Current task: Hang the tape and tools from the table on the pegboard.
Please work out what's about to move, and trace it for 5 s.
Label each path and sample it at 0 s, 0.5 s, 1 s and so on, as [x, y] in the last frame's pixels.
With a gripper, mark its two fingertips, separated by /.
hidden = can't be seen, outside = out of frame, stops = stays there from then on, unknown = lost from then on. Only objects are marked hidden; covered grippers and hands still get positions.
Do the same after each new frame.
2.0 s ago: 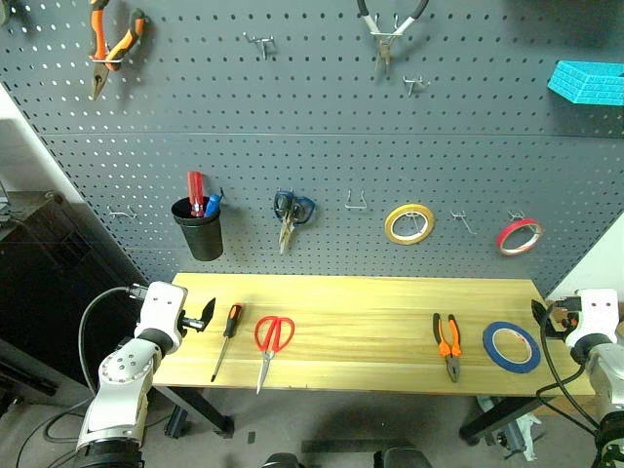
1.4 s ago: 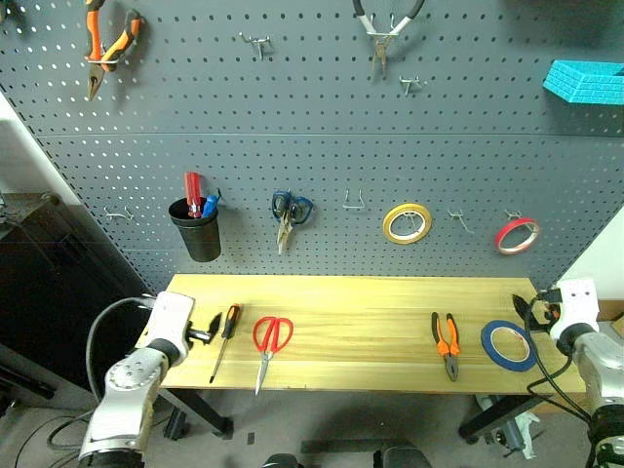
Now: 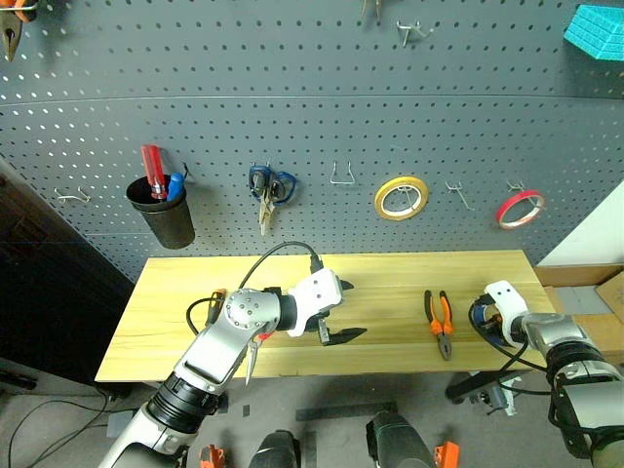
blue tape roll: [498, 318] [511, 279] [487, 199] [450, 205] [455, 206] [451, 206] [446, 205] [443, 204] [451, 204] [463, 201] [466, 200]
orange and black pliers: [440, 323] [439, 322] [440, 322] [441, 322] [436, 321] [436, 320] [428, 312] [408, 294] [332, 149] [322, 99] [333, 115]
left gripper: [355, 287]/[368, 330] [356, 259]/[376, 300] [342, 219]/[371, 255] [340, 216]/[370, 252] [316, 237]/[338, 273] [318, 243]/[338, 280] [312, 246]/[333, 281] [292, 246]/[318, 275] [245, 234]/[281, 255] [268, 214]/[305, 236] [254, 249]/[293, 266]
right gripper: [483, 320]/[494, 317] [487, 291]/[496, 286] [457, 215]/[468, 211] [423, 236]/[458, 221] [412, 298]/[449, 295] [420, 310]/[447, 309] [419, 307]/[434, 306] [399, 291]/[413, 288] [312, 159]/[348, 147] [301, 105]/[340, 88] [309, 170]/[344, 147]

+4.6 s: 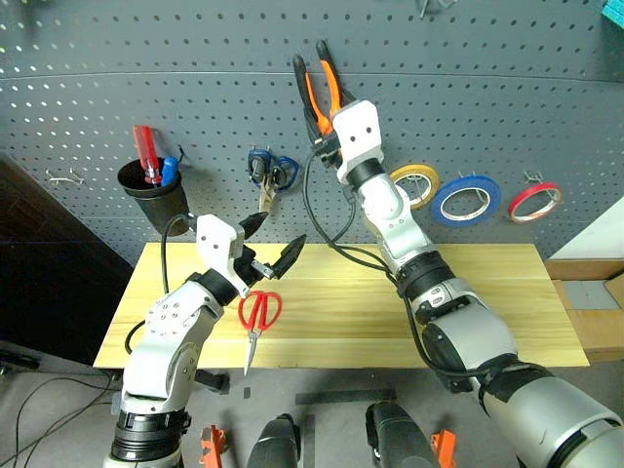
orange and black pliers: [326, 103] [335, 118] [345, 133] [349, 139] [348, 139] [345, 139] [342, 139] [343, 138] [344, 138] [343, 136] [344, 133]
red-handled scissors: [258, 323] [258, 321] [258, 319] [258, 319] [256, 318] [255, 318] [252, 308] [249, 263] [259, 194] [261, 186] [263, 180]
left gripper: [269, 212]/[306, 234] [251, 258]/[289, 273] [233, 305]/[273, 313] [228, 327]/[264, 331] [231, 328]/[254, 331] [236, 329]/[246, 331] [233, 319]/[240, 322] [231, 276]/[238, 279] [237, 211]/[246, 214] [214, 232]/[233, 234] [184, 266]/[217, 267]
right gripper: [304, 109]/[343, 92] [310, 185]/[344, 161] [316, 260]/[344, 231] [316, 319]/[337, 284] [319, 333]/[339, 296] [323, 345]/[340, 305] [324, 343]/[342, 301] [327, 329]/[344, 287] [327, 303]/[344, 260] [319, 299]/[340, 260] [309, 300]/[334, 265]

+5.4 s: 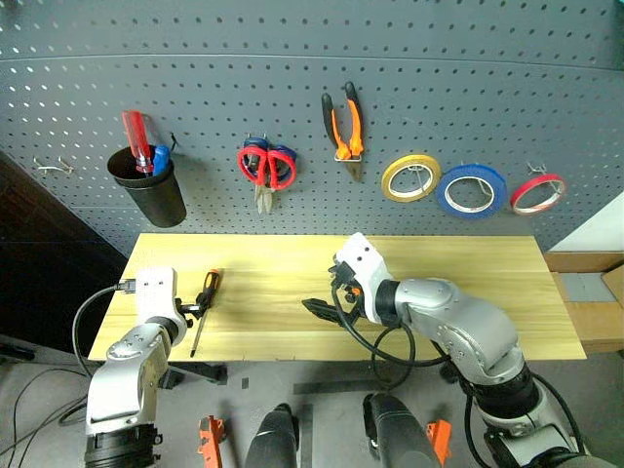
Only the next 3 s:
blue tape roll: [471, 191] [477, 185] [478, 186] [475, 194] [464, 203] [461, 204] [460, 207]
orange and black pliers: [345, 131] [346, 121] [349, 121] [352, 130] [350, 144] [347, 146] [347, 149]
red-handled scissors: [265, 175] [259, 171] [264, 170] [270, 175] [274, 185] stops
black and orange screwdriver: [205, 307] [202, 304] [199, 304] [161, 227] [97, 77] [120, 110] [146, 166]
left gripper: [161, 292]/[204, 293] [177, 293]/[207, 294] [191, 290]/[203, 292] [154, 213]/[166, 214] [86, 64]/[105, 64] [109, 98]/[130, 96] [125, 138]/[169, 133]
right gripper: [301, 301]/[329, 269] [295, 298]/[323, 266] [300, 295]/[324, 259] [303, 272]/[325, 231] [289, 237]/[315, 196] [287, 232]/[315, 192] [291, 231]/[318, 191]

